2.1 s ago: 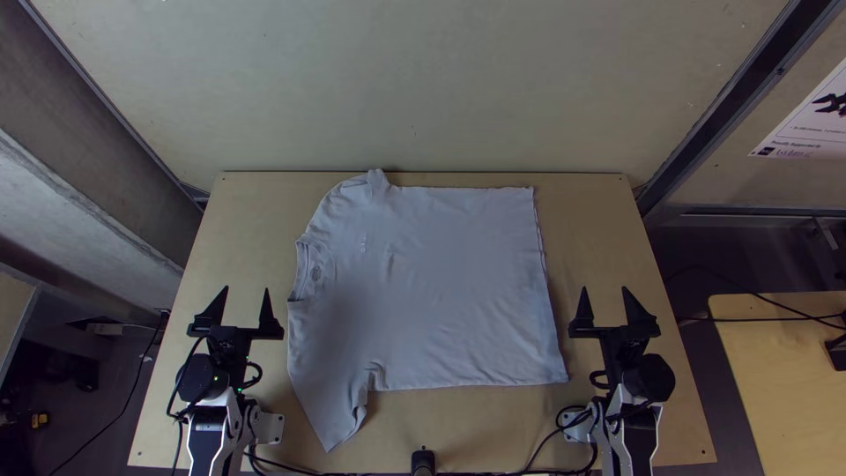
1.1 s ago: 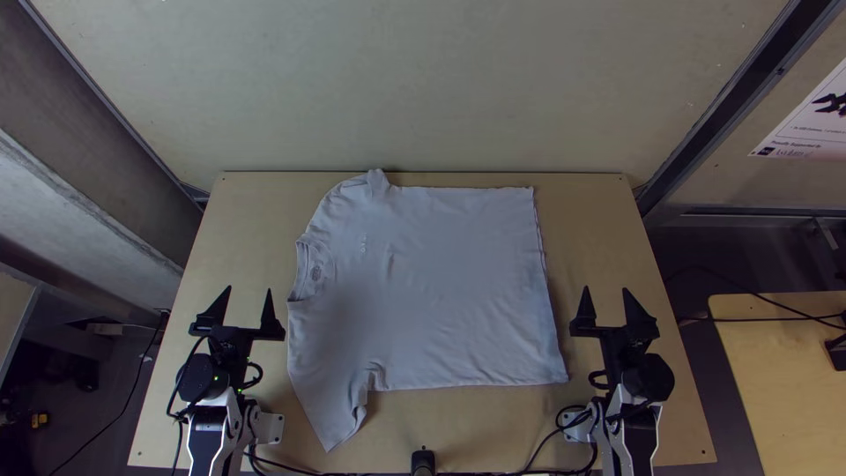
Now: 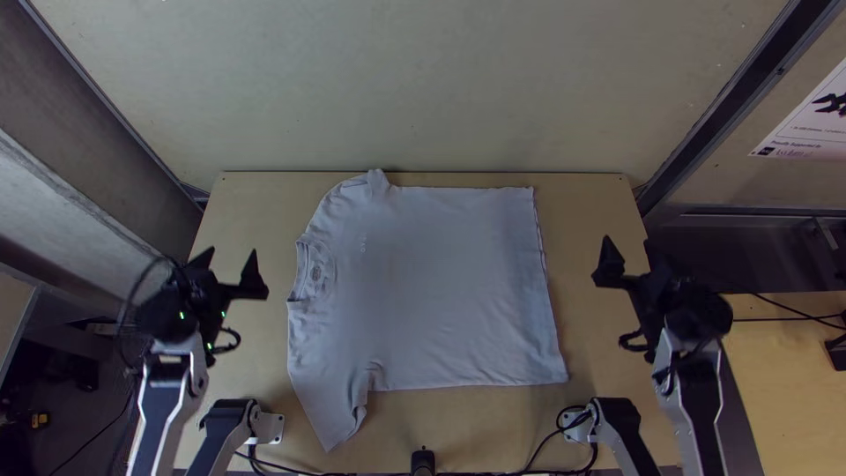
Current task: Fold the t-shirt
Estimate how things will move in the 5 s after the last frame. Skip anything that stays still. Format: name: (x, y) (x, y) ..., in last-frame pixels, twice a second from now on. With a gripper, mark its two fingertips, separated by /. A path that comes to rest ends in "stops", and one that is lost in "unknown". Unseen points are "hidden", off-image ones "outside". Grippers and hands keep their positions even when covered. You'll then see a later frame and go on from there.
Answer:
robot's left gripper: (217, 247)/(262, 251) (224, 206)/(265, 204) (258, 179)/(297, 179) (295, 171)/(329, 173) (311, 172)/(342, 175) (324, 178)/(352, 183) (329, 176)/(357, 183) (324, 178)/(352, 184) (320, 170)/(349, 176) (318, 172)/(348, 177) (304, 162)/(334, 164)
robot's right gripper: (601, 234)/(644, 239) (583, 192)/(622, 200) (567, 168)/(604, 176) (546, 169)/(579, 180) (538, 163)/(570, 173) (533, 171)/(564, 181) (527, 163)/(558, 173) (519, 172)/(548, 183) (517, 184)/(544, 195) (517, 183)/(544, 194) (516, 174)/(544, 184)

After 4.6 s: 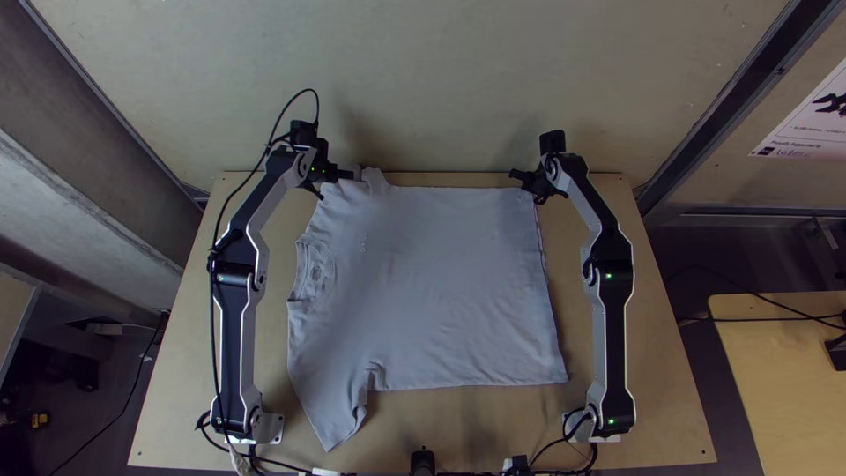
robot's left gripper: (315, 170)/(345, 174) (304, 159)/(334, 161) (317, 173)/(317, 173) (308, 183)/(308, 183) (304, 205)/(304, 205) (293, 224)/(299, 224) (283, 258)/(315, 259) (278, 266)/(311, 266) (269, 283)/(306, 290) (275, 358)/(312, 367) (282, 392)/(319, 400)
robot's right gripper: (516, 183)/(543, 193) (517, 172)/(544, 182) (521, 163)/(550, 174) (525, 174)/(555, 183) (530, 189)/(562, 197) (533, 207)/(566, 214) (526, 243)/(559, 248) (539, 243)/(573, 250) (566, 248)/(605, 257) (560, 278)/(599, 287) (556, 289)/(595, 300)

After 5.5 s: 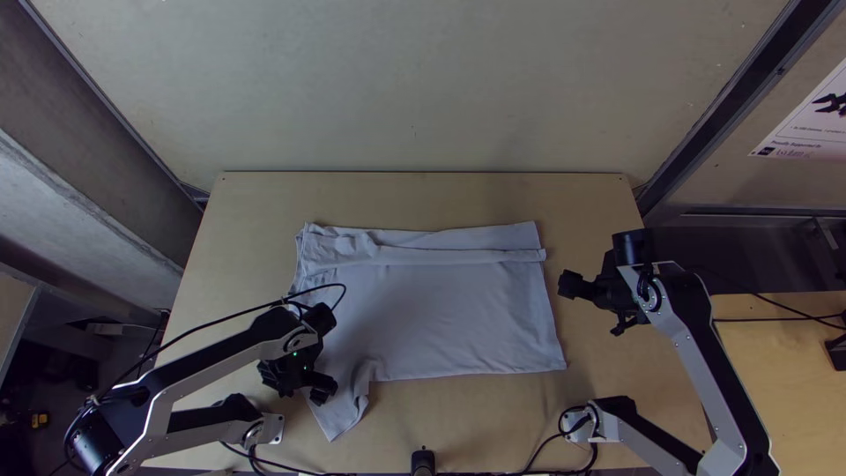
light gray t-shirt: (418, 308) (418, 308) (418, 308) (418, 307) (418, 306) (419, 299) (419, 285) (420, 273) (420, 266) stops
robot's left gripper: (286, 393)/(322, 405) (288, 392)/(324, 406) (298, 384)/(333, 396) (293, 361)/(328, 367) (293, 360)/(328, 366) (279, 337)/(309, 340) (283, 321)/(283, 321) (286, 276)/(286, 276) (292, 251)/(292, 251) (286, 239)/(317, 237) (288, 229)/(316, 221)
robot's right gripper: (557, 286)/(595, 298) (551, 316)/(589, 327) (549, 343)/(586, 350) (544, 368)/(582, 369) (531, 357)/(567, 356) (537, 339)/(574, 341) (542, 310)/(579, 314) (539, 277)/(576, 282) (532, 248)/(566, 253) (528, 234)/(561, 239) (563, 215)/(597, 222)

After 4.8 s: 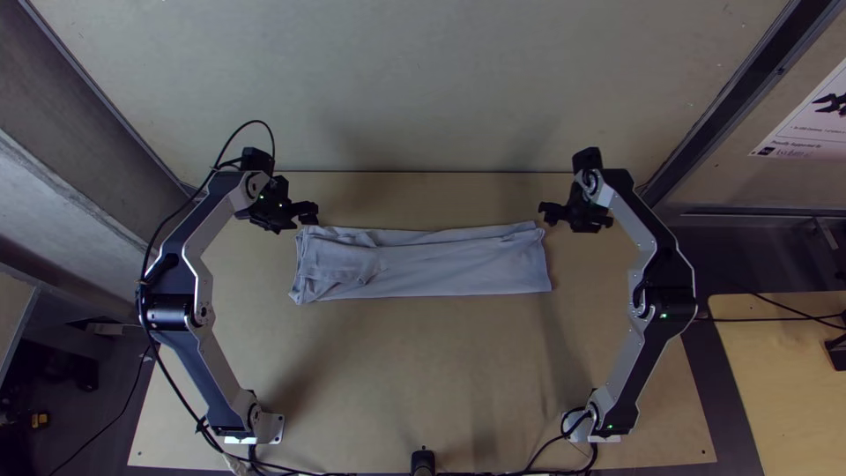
light gray t-shirt: (420, 263) (420, 263) (420, 263) (420, 263) (422, 263) (408, 262) (364, 264) (305, 266) (309, 260) (332, 258) (356, 259)
robot's left gripper: (289, 227)/(319, 222) (268, 236)/(291, 221) (267, 262)/(283, 247) (281, 275)/(294, 260) (320, 266)/(337, 256) (334, 266)/(360, 261) (285, 270)/(313, 262) (203, 265)/(237, 261) (215, 236)/(255, 244) (264, 223)/(302, 236) (313, 229)/(348, 244)
robot's right gripper: (546, 223)/(579, 230) (577, 196)/(615, 204) (580, 179)/(620, 188) (579, 182)/(620, 191) (574, 192)/(615, 200) (576, 202)/(617, 210) (572, 207)/(612, 215) (566, 215)/(605, 222) (565, 220)/(604, 228) (578, 225)/(617, 235) (577, 231)/(616, 240)

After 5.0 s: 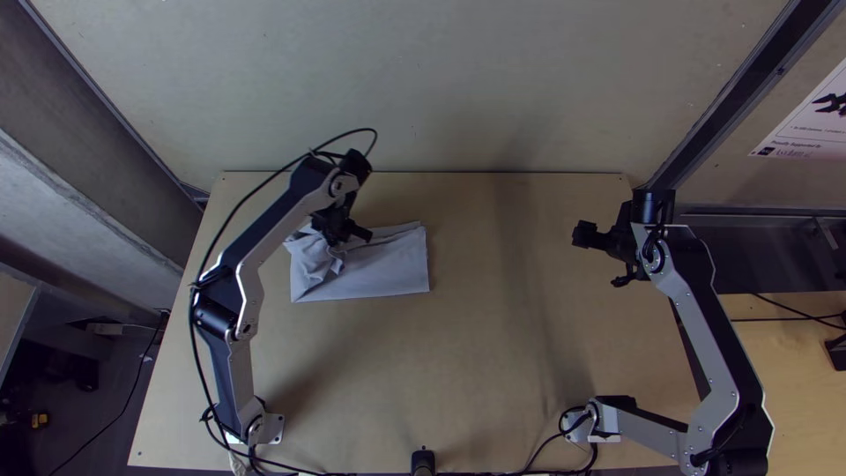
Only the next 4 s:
robot's left gripper: (313, 229)/(348, 244) (359, 235)/(392, 251) (425, 237)/(458, 242) (389, 217)/(424, 222) (218, 159)/(266, 159) (141, 215)/(200, 213) (153, 276)/(210, 271) (180, 283)/(231, 278) (214, 293)/(257, 290)
robot's right gripper: (577, 231)/(616, 240) (569, 235)/(607, 243) (559, 249)/(597, 256) (573, 204)/(614, 209) (610, 133)/(663, 135) (693, 159)/(765, 160) (657, 270)/(719, 270) (623, 278)/(676, 278) (569, 286)/(610, 283)

